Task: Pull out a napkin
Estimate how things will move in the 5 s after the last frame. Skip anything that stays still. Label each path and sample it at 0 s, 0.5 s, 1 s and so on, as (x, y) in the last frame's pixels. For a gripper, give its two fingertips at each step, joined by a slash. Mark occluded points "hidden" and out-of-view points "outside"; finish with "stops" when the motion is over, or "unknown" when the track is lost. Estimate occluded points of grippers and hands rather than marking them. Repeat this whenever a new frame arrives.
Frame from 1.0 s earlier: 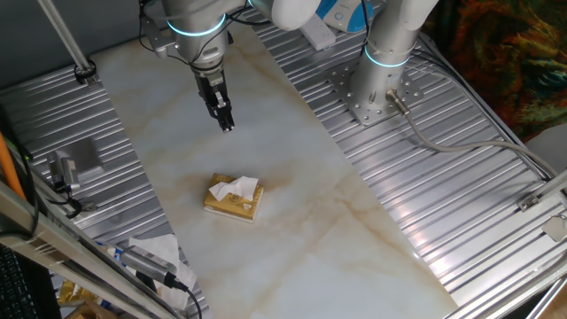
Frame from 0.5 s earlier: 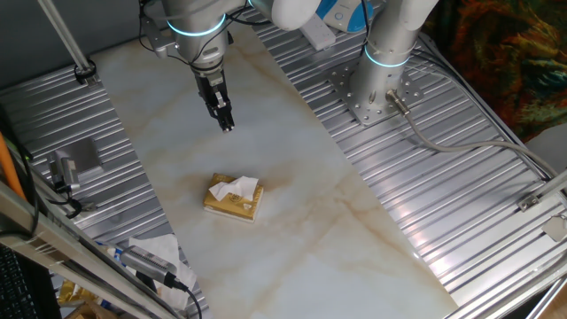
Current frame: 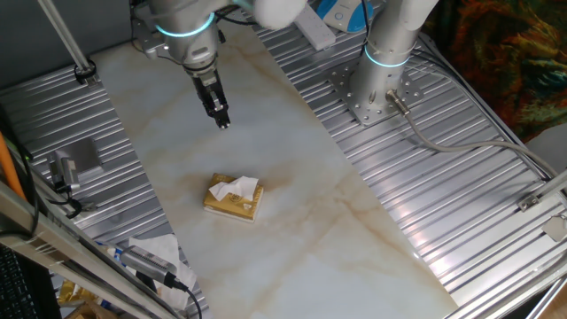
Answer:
white napkin: (235, 188) (235, 188) (235, 188) (235, 188) (235, 188) (235, 188) (235, 188) (235, 188) (234, 188) (233, 186) (231, 165)
gold tissue pack: (233, 198) (233, 198) (233, 198) (233, 198) (233, 198) (233, 198) (233, 198) (233, 198) (233, 198) (232, 195) (230, 180)
gripper: (226, 129)/(213, 105) (221, 125)/(218, 116) (221, 132)/(220, 124) (224, 144)/(222, 131) (237, 176)/(235, 165) (234, 182)/(232, 170) (222, 193)/(220, 180) (229, 190)/(226, 177) (235, 195)/(232, 183) (235, 191)/(234, 186) (227, 174)/(227, 174)

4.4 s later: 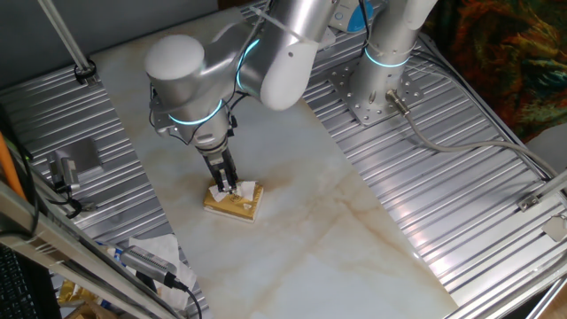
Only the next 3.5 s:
white napkin: (233, 191) (231, 170) (230, 149) (229, 130) (229, 121) (227, 108) (224, 91) (221, 78)
gold tissue pack: (233, 198) (230, 183) (228, 168) (226, 156) stops
gripper: (234, 192)/(233, 187) (229, 181)/(229, 181) (223, 145)/(223, 145) (223, 113)/(223, 113) (221, 100)/(221, 100) (219, 88)/(219, 88) (215, 69)/(215, 69) (216, 72)/(214, 68)

